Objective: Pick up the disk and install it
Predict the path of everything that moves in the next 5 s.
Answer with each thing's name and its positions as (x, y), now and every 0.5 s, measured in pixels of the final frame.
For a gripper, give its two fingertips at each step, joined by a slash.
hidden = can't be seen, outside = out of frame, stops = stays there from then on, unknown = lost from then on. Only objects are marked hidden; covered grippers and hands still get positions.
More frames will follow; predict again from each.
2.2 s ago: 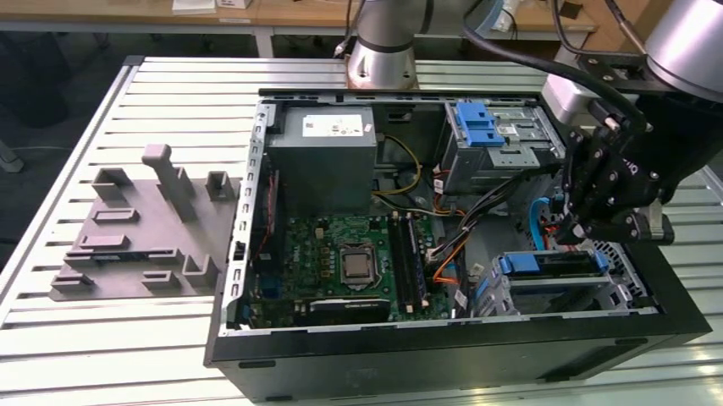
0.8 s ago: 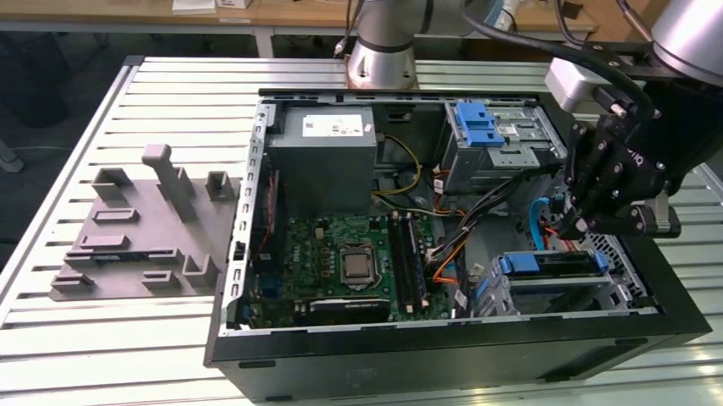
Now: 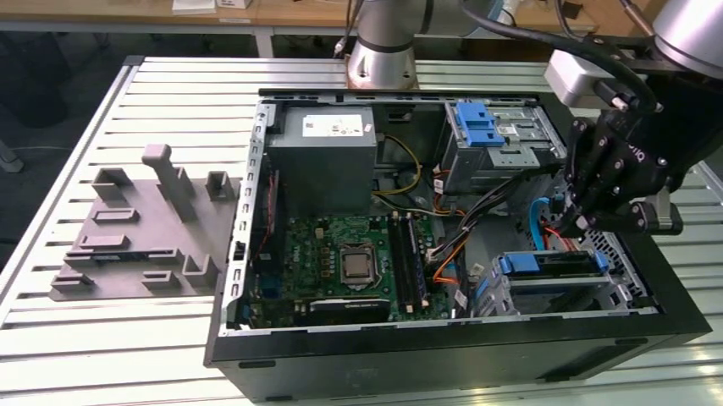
gripper: (569, 231)/(569, 232) (573, 226)/(573, 227) (574, 223)/(574, 223) (572, 220)/(573, 220) (572, 220)/(573, 220) (572, 219)/(572, 219) (570, 214)/(570, 215) (571, 210)/(571, 211) (570, 206)/(570, 206) (564, 195)/(565, 197) (558, 190)/(563, 201)

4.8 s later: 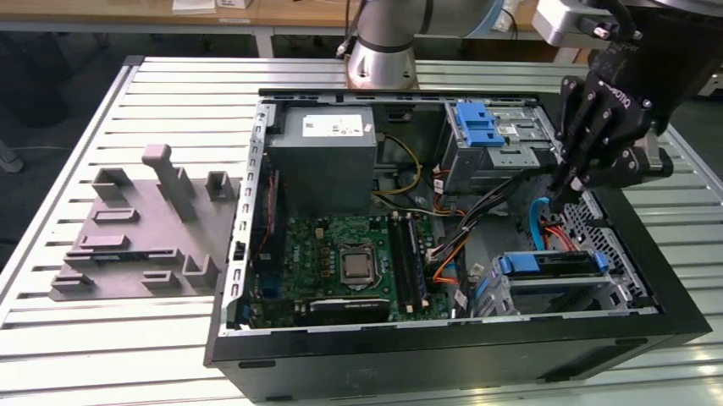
gripper: (560, 192)/(564, 198) (555, 190)/(563, 205) (552, 196)/(560, 211) (551, 199)/(559, 214) (554, 205)/(556, 210) (555, 207)/(555, 208) (555, 209)/(556, 210) (554, 209)/(557, 215) (552, 209)/(558, 220) (551, 212)/(556, 221) (551, 215)/(554, 220)

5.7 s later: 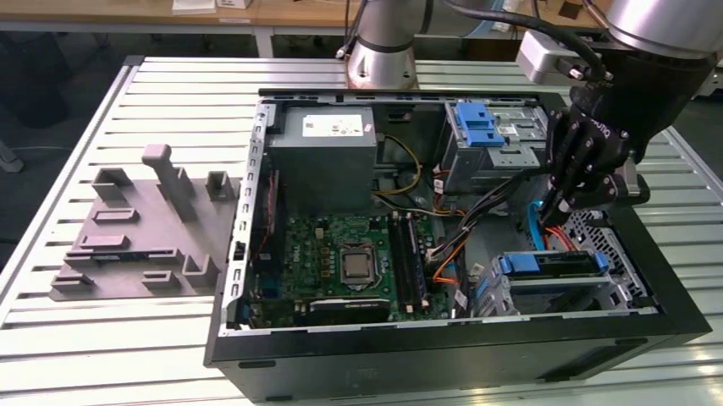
gripper: (551, 216)/(554, 220) (549, 212)/(551, 216) (549, 217)/(551, 221) (550, 221)/(552, 226) (552, 222)/(555, 227) (554, 231)/(556, 236) (555, 237)/(557, 242) (557, 238)/(559, 243) (558, 243)/(561, 248) stops

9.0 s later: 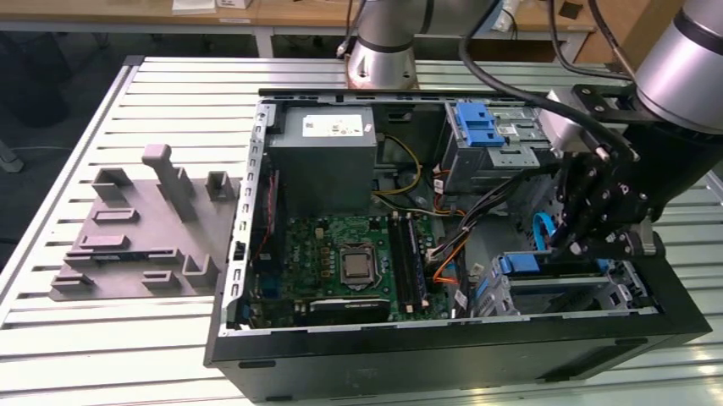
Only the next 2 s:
gripper: (560, 246)/(565, 257) (563, 242)/(568, 253) (567, 238)/(572, 249) (568, 237)/(573, 247) (570, 242)/(571, 242)

